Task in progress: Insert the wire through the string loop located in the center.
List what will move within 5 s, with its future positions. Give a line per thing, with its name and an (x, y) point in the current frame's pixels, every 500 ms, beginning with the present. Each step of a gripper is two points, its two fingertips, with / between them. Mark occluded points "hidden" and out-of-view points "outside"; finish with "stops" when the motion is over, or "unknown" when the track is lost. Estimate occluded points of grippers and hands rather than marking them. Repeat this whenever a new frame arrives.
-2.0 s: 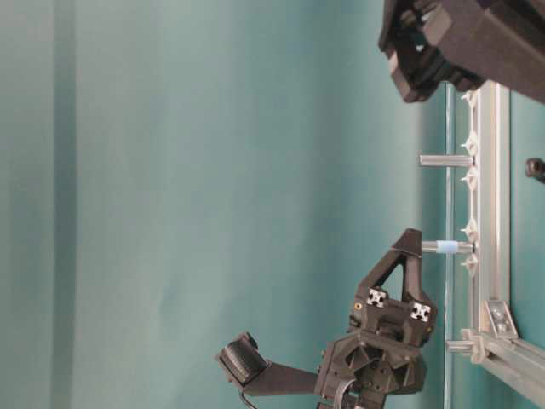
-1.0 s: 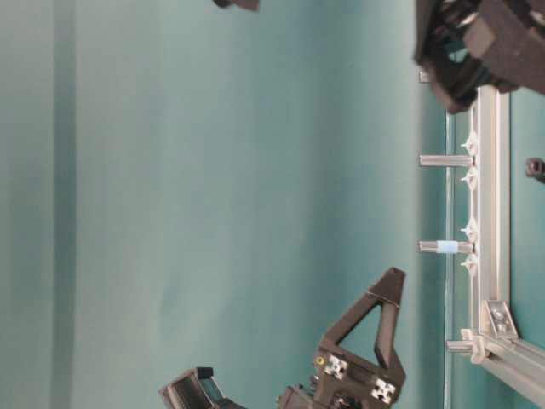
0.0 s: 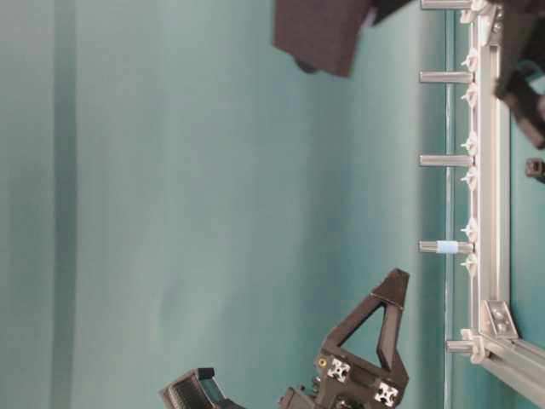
small black loop holder: (536, 169) (538, 186) (543, 192) (537, 171) stops
left gripper: (403, 272)/(402, 270) (414, 276)/(413, 274) (414, 276)/(413, 274) (416, 276)/(415, 274) stops

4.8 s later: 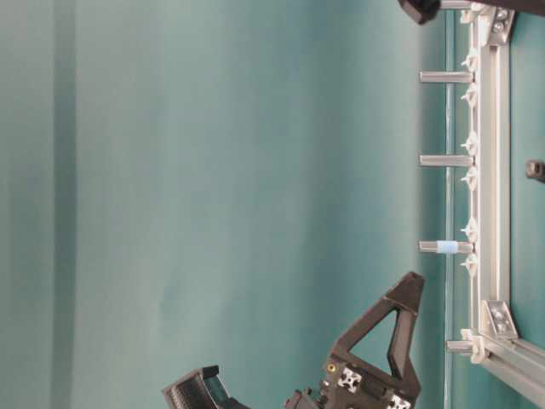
left gripper: (418, 275)/(416, 273) (419, 275)/(417, 273) (422, 277)/(421, 275) (428, 279)/(426, 278) (429, 279)/(427, 278) (430, 279)/(429, 278) (437, 282)/(435, 281) (448, 288)/(445, 286) (466, 294)/(462, 291) (505, 314)/(500, 309) (523, 326)/(508, 313)
right gripper: outside outside outside outside outside (543, 145)/(543, 145) (543, 150)/(543, 150) (543, 153)/(543, 153) (543, 157)/(543, 157) stops

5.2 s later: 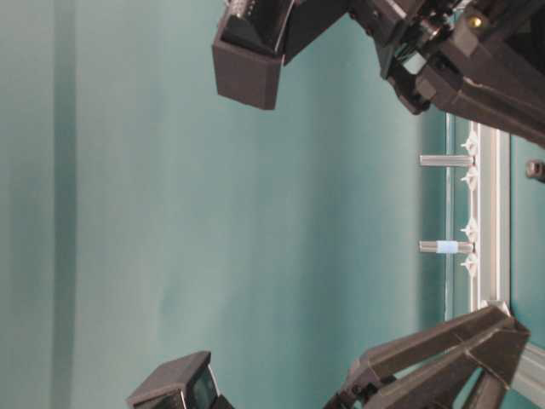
left gripper: (523, 326)/(502, 310) (542, 308)/(518, 288) (543, 247)/(543, 226) (543, 232)/(543, 214) (543, 232)/(543, 214) (543, 238)/(543, 220) (543, 234)/(543, 230) (543, 226)/(543, 223) (543, 238)/(543, 234) stops
right gripper: (543, 158)/(543, 158) (543, 160)/(543, 160) (543, 160)/(543, 160) (543, 160)/(543, 160) (543, 160)/(543, 160) (543, 160)/(543, 160) (543, 160)/(543, 160) (543, 155)/(543, 155) (543, 164)/(543, 164) (543, 151)/(543, 146) (543, 157)/(543, 147)

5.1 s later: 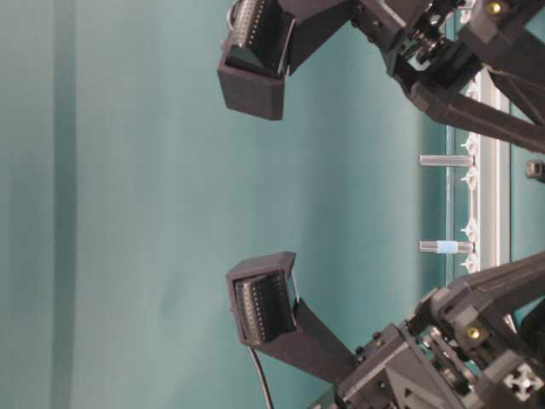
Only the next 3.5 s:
small black loop holder: (536, 170) (536, 170) (536, 170) (538, 174) (541, 178) (543, 180) (541, 178) (539, 177)
left gripper: (543, 240)/(543, 237) (543, 276)/(543, 273) outside outside outside outside outside outside
right gripper: (543, 158)/(543, 148) (543, 157)/(543, 138) (543, 142)/(543, 122) (543, 130)/(543, 107) (543, 121)/(543, 96) (543, 116)/(543, 88) stops

